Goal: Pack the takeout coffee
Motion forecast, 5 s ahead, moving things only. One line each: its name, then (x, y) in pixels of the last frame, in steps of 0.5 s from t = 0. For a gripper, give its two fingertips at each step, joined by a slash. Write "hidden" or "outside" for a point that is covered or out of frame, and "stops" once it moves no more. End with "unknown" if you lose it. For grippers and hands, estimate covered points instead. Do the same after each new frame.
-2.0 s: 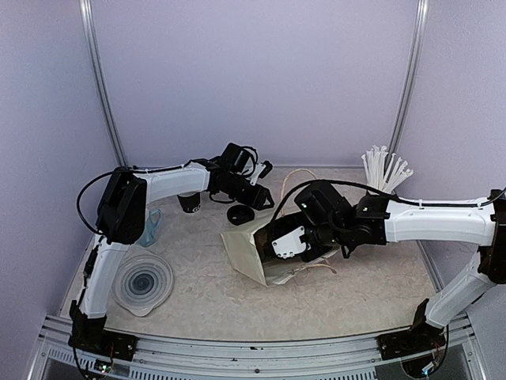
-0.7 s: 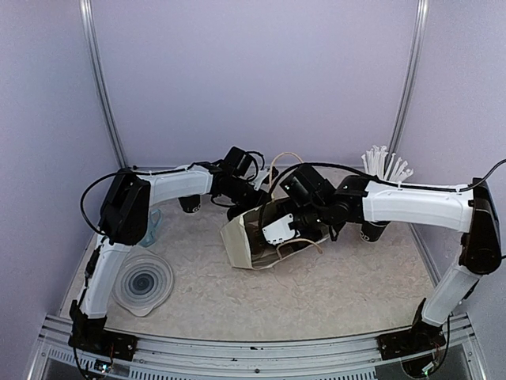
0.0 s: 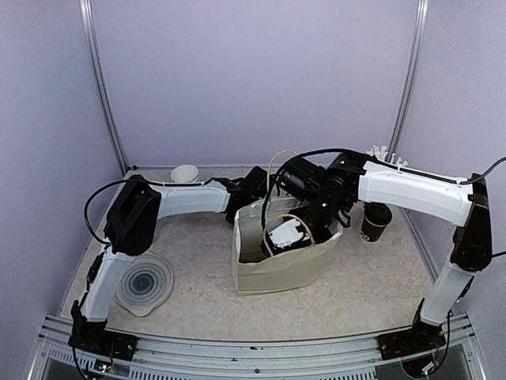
cream paper bag: (284, 247) (285, 250) (285, 254) (286, 259) (285, 260) (286, 254) (290, 249) (291, 252) (285, 242) (292, 273) (287, 270)
black lidded coffee cup: hidden hidden hidden hidden hidden hidden hidden hidden (283, 248) (287, 269) (288, 282)
brown cardboard cup carrier: (273, 261) hidden hidden hidden hidden hidden hidden hidden (272, 250) (274, 268) (275, 281)
robot's left gripper: (290, 238)/(298, 244) (292, 241)/(300, 246) (269, 208)/(278, 210) (243, 152)/(254, 160) (259, 190)/(270, 205) (270, 187)/(276, 193) (281, 189)/(281, 189) (279, 195)/(279, 195) (271, 189)/(271, 189) (292, 264)/(292, 265) (289, 251)/(289, 251)
robot's right gripper: (304, 260)/(292, 237) (307, 269)/(295, 246) (307, 271)/(295, 248) (310, 279)/(296, 257) (308, 274)/(295, 252) (307, 267)/(293, 241) (310, 263)/(295, 237) (312, 259)/(293, 229) (310, 212)/(294, 173) (359, 197)/(356, 161) (363, 167)/(361, 141)

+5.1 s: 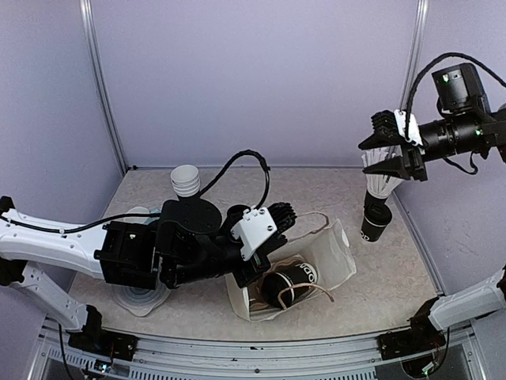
cream paper bag: (286, 269) (288, 268) (288, 266) (292, 279) (297, 288) (294, 284) (290, 278) (286, 272) (287, 270) (289, 265) (287, 263)
black lidded coffee cup: (288, 284) (289, 283) (288, 280) (296, 283) (300, 283) hidden hidden hidden (280, 238) (293, 172) (333, 148)
brown cardboard cup carrier: (275, 283) (276, 284) (277, 283) (280, 287) (286, 290) hidden hidden hidden (280, 285) (280, 285) hidden
robot's left gripper: (284, 241)/(284, 241) (280, 227)/(280, 227) (276, 217)/(276, 217) (282, 221)/(293, 243) (255, 189)/(267, 212) (239, 227)/(252, 237) (248, 228)/(260, 237) (226, 182)/(241, 192) (242, 201)/(253, 213) (241, 183)/(253, 196) (275, 182)/(282, 186)
robot's right gripper: (363, 171)/(359, 149) (324, 256)/(315, 242) (315, 270)/(305, 255) (317, 293)/(301, 268) (309, 293)/(294, 263) (311, 301)/(294, 268) (299, 300)/(285, 268) (297, 292)/(286, 267) (293, 276)/(279, 250) (294, 193)/(282, 163) (330, 153)/(323, 125)

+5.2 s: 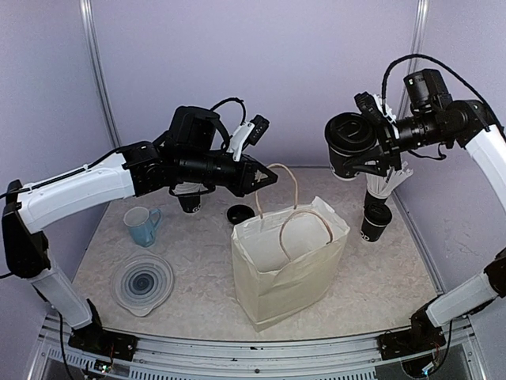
cream paper bag: (286, 262) (269, 246) (254, 224) (240, 195) (251, 219) (256, 235) stops
black lidded coffee cup: (349, 145) (349, 206) (346, 223) (346, 221) (346, 221) (339, 232) (332, 244) (332, 244) (332, 244) (298, 257) (253, 274)
black plastic lid: (240, 215) hidden hidden hidden hidden hidden hidden hidden hidden hidden (225, 196)
robot's left gripper: (275, 178)/(275, 178) (231, 160)/(233, 161) (238, 149)/(238, 149) (229, 130)/(236, 133) (240, 137)/(243, 138) (297, 192)/(315, 223) (322, 210)/(338, 240) (324, 216)/(340, 246) (325, 220)/(338, 248) (315, 226)/(328, 251) (237, 251)/(251, 274)
robot's right gripper: (344, 165)/(339, 138) (344, 235)/(341, 216) (342, 235)/(339, 214) (342, 236)/(339, 215) (342, 235)/(338, 214) (334, 254)/(326, 231) (330, 263)/(321, 239) (329, 264)/(321, 239) (329, 264)/(321, 239) (331, 269)/(321, 236) (324, 271)/(315, 241)

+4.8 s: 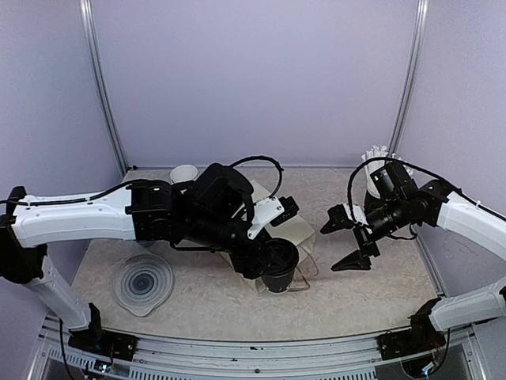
cream paper bag: (256, 235) (256, 234) (255, 231) (257, 228) (265, 226) (295, 231) (298, 245) (289, 240) (281, 234) stops
black lidded coffee cup: (278, 265) (237, 283) (225, 298) (220, 304) stops
robot's left gripper: (270, 242)/(284, 266) (223, 265)/(238, 286) (212, 280)/(228, 301) (209, 279)/(231, 308) (210, 262)/(234, 293) (236, 222)/(263, 247) (241, 212)/(269, 234) (204, 194)/(236, 209) (203, 210)/(236, 226) (203, 268)/(228, 297) (207, 278)/(227, 303)
robot's right gripper: (332, 269)/(322, 233) (313, 284)/(302, 259) (302, 271)/(302, 270) (285, 209)/(285, 208) (288, 185)/(288, 184) (300, 164)/(300, 163) (285, 162)/(285, 162) (280, 157)/(281, 155) (283, 171)/(287, 150) (286, 184)/(287, 161) (294, 191)/(295, 168)

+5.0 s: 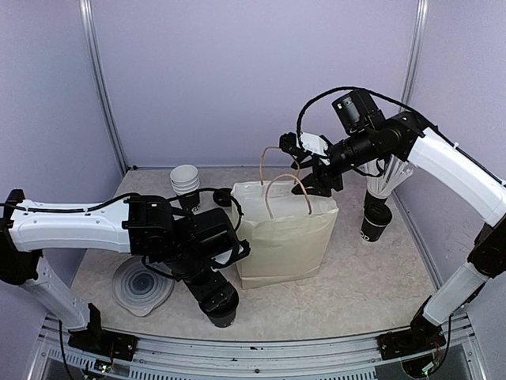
cream paper bag: (284, 233) (289, 234) (291, 234) stops
black lidded coffee cup: (220, 304) (220, 304) (220, 304) (221, 302) (221, 302) (221, 300) (220, 273) (228, 227) (262, 201) (272, 176) (264, 157)
robot's left gripper: (207, 278)/(227, 303) (214, 283)/(233, 309) (215, 281)/(233, 307) (215, 281)/(234, 310) (212, 285)/(229, 308) (213, 286)/(228, 309) (206, 260)/(223, 284) (185, 181)/(206, 200) (248, 155)/(272, 174) (264, 179)/(287, 199) (233, 138)/(259, 156)
robot's right gripper: (294, 191)/(294, 167) (296, 192)/(297, 169) (297, 194)/(297, 170) (297, 194)/(297, 171) (297, 194)/(297, 171) (297, 192)/(297, 169) (302, 178)/(300, 154) (301, 187)/(298, 166) (324, 176)/(322, 154) (336, 205)/(334, 183) (326, 215)/(320, 192)

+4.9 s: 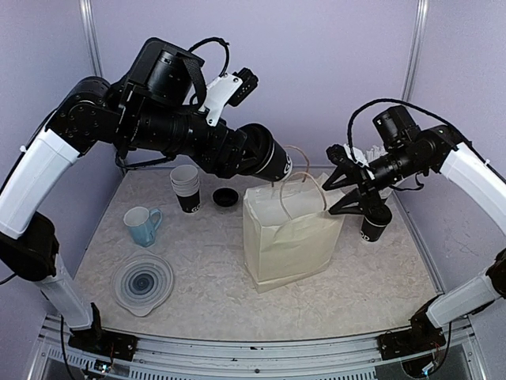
cream paper bag: (293, 234) (293, 235) (295, 238) (296, 244) (297, 293) (293, 304) (291, 305) (293, 304) (294, 306) stops
black lidded coffee cup: (263, 154) (279, 185) (289, 216) (285, 245) hidden hidden hidden hidden hidden hidden hidden
brown cardboard cup carrier: hidden hidden hidden (295, 254) hidden hidden (297, 305) (300, 302) (300, 304) (298, 309) (298, 310)
robot's left gripper: (235, 140)/(260, 158) (249, 156)/(273, 175) (275, 199)/(296, 219) (271, 235)/(290, 259) (270, 277)/(284, 311) (262, 295)/(270, 329) (259, 288)/(266, 321) (264, 277)/(269, 309) (266, 286)/(268, 318) (263, 289)/(264, 320) (261, 288)/(262, 318)
robot's right gripper: (330, 212)/(324, 189) (316, 234)/(306, 213) (337, 226)/(322, 196) (345, 158)/(344, 134) (335, 186)/(336, 166) (309, 226)/(309, 216) (284, 255)/(284, 248) (280, 269)/(279, 263) (280, 269)/(278, 263) (282, 272)/(280, 266) (281, 273)/(279, 267)

